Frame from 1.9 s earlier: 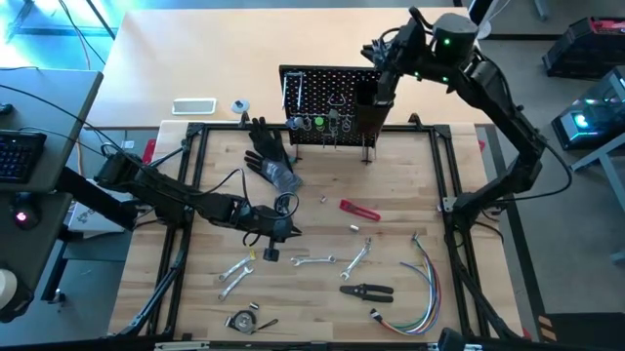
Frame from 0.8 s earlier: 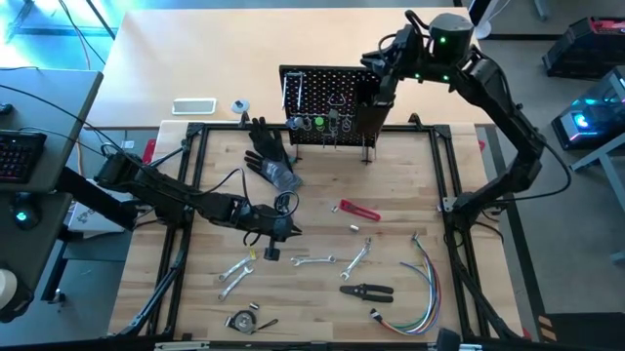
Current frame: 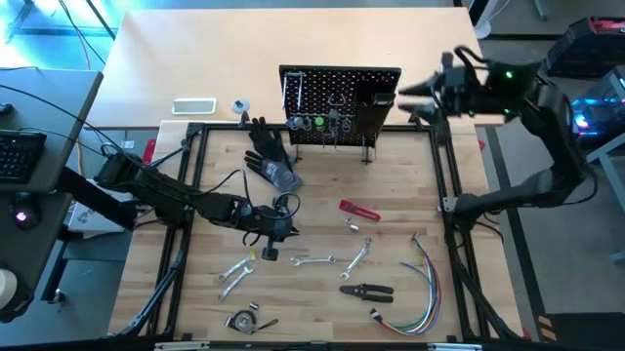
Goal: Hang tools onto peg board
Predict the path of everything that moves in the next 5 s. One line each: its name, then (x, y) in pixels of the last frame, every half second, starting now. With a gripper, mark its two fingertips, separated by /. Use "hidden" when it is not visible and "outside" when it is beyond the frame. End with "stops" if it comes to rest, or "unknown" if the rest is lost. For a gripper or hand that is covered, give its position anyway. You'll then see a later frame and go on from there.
large silver socket: (353, 228) (353, 231) (352, 235) (351, 239) (349, 243) hidden hidden hidden hidden hidden hidden
robot's left gripper: (299, 232)/(299, 233) (305, 236)/(305, 237) (308, 238)/(308, 239) (311, 235)/(311, 237) (320, 241)/(319, 249) (330, 242)/(329, 251) (332, 238)/(330, 246) (333, 229)/(333, 238) stops
robot's right gripper: (398, 106)/(399, 95) (416, 155)/(416, 144) (395, 189)/(395, 180) (366, 238)/(365, 230) (357, 261)/(355, 252) (348, 255)/(345, 247) (347, 247)/(346, 239) (348, 252)/(350, 240) (344, 239)/(351, 227) (341, 238)/(350, 228) (345, 234)/(354, 225)

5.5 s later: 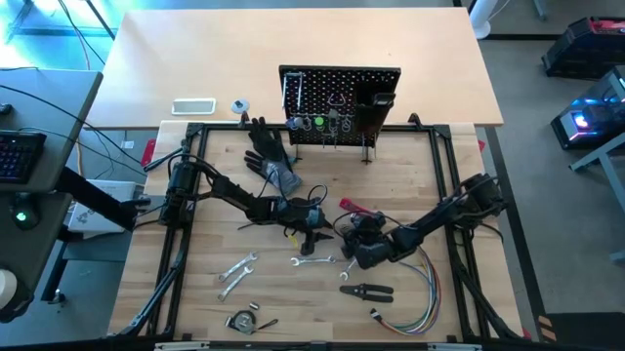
robot's right gripper: (342, 229)/(352, 220) (342, 225)/(348, 220) (345, 228)/(348, 225) (348, 226)/(350, 224) (348, 220)/(350, 217) (353, 209)/(355, 206) (366, 181)/(367, 177) (378, 143)/(380, 138) (383, 80)/(385, 76) (369, 57)/(371, 54) (371, 68)/(373, 66)

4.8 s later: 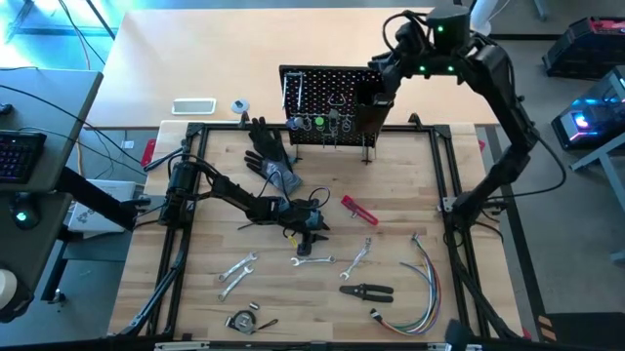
robot's left gripper: (329, 230)/(327, 238) (329, 230)/(327, 238) (329, 230)/(327, 238) (328, 230)/(327, 239) (328, 230)/(327, 238) (336, 226)/(335, 235) (339, 221)/(339, 230) stops
robot's right gripper: (369, 64)/(371, 62) (372, 72)/(374, 69) (370, 74)/(373, 71) (369, 77)/(373, 70) (389, 57)/(395, 47) (410, 108)/(412, 96) (401, 175)/(401, 164) (368, 209)/(371, 200) (365, 214)/(368, 206) (365, 215)/(368, 206) (359, 219)/(362, 211)

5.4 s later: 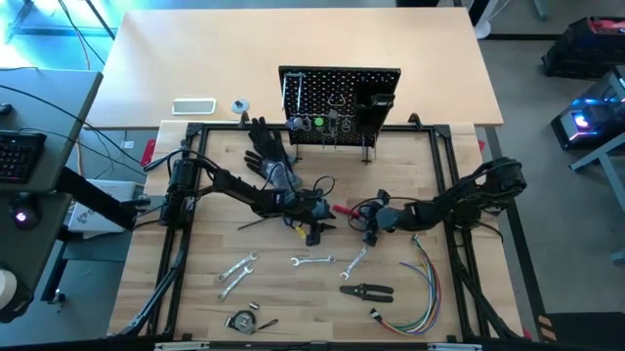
red utility knife: (353, 214) (354, 210) (355, 207) (363, 201) (368, 201) (368, 202) (368, 203) (363, 202) stops
small silver socket: (352, 220) (350, 229) (348, 238) stops
robot's left gripper: (335, 219)/(335, 227) (338, 214)/(337, 223) (329, 196)/(328, 207) (330, 188)/(329, 201) (337, 185)/(335, 200) (354, 185)/(352, 200) (362, 189)/(359, 204) (362, 192)/(359, 204) (361, 199)/(360, 204) (361, 198)/(359, 208) (360, 194)/(357, 204)
robot's right gripper: (356, 218)/(356, 217) (352, 219)/(352, 218) (357, 209)/(357, 208) (362, 204)/(362, 202) (366, 203)/(366, 201) (365, 206)/(366, 204) (365, 206)/(365, 204) (364, 203)/(364, 201) (353, 203)/(353, 200) (355, 204)/(355, 202) (359, 206)/(359, 204)

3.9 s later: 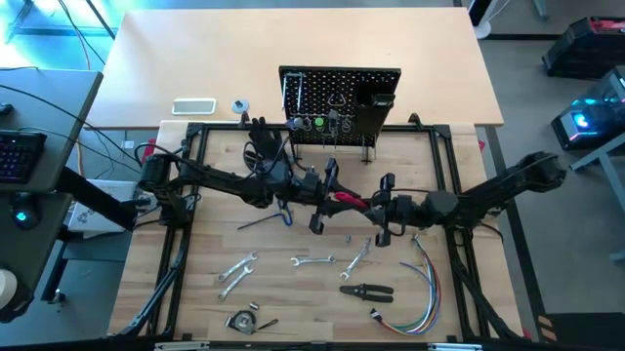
red utility knife: (355, 201) (357, 201) (358, 202) (359, 201) (352, 187) (335, 154) (346, 120) (351, 95) (359, 95) (360, 98) (361, 101)
robot's left gripper: (361, 198)/(360, 205) (361, 198)/(359, 207) (360, 194)/(358, 205) (359, 197)/(358, 202) (354, 193)/(353, 197) (335, 149)/(335, 154) (355, 111)/(357, 116) (358, 87)/(360, 91) (362, 88)/(364, 92) stops
robot's right gripper: (353, 204)/(353, 202) (354, 205)/(354, 202) (358, 206)/(359, 204) (359, 206)/(359, 204) (357, 204)/(360, 196) (356, 206)/(359, 197) (355, 209)/(358, 200) (354, 212)/(357, 203) (354, 214)/(356, 205) stops

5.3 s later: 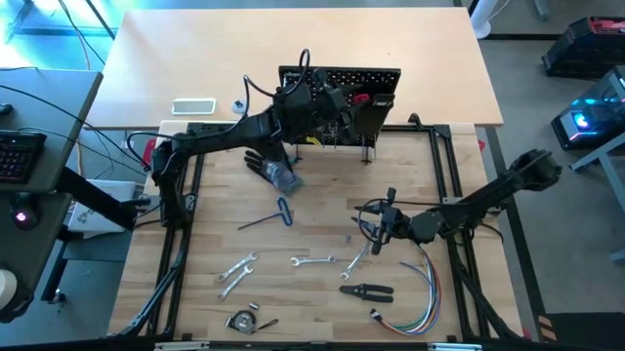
robot's left gripper: (361, 85)/(368, 98) (356, 91)/(361, 103) (357, 92)/(360, 99) (360, 93)/(362, 98) (358, 120)/(359, 129) (309, 190)/(308, 199) (282, 235)/(279, 243) (305, 235)/(304, 242) (329, 232)/(327, 242) (348, 234)/(346, 247) (349, 230)/(347, 242)
robot's right gripper: (351, 217)/(354, 208) (351, 217)/(354, 208) (351, 216)/(354, 208) (351, 216)/(354, 207) (352, 216)/(354, 208) (352, 233)/(353, 224) (354, 242)/(354, 234) (357, 253)/(356, 244) (353, 253)/(354, 241) stops

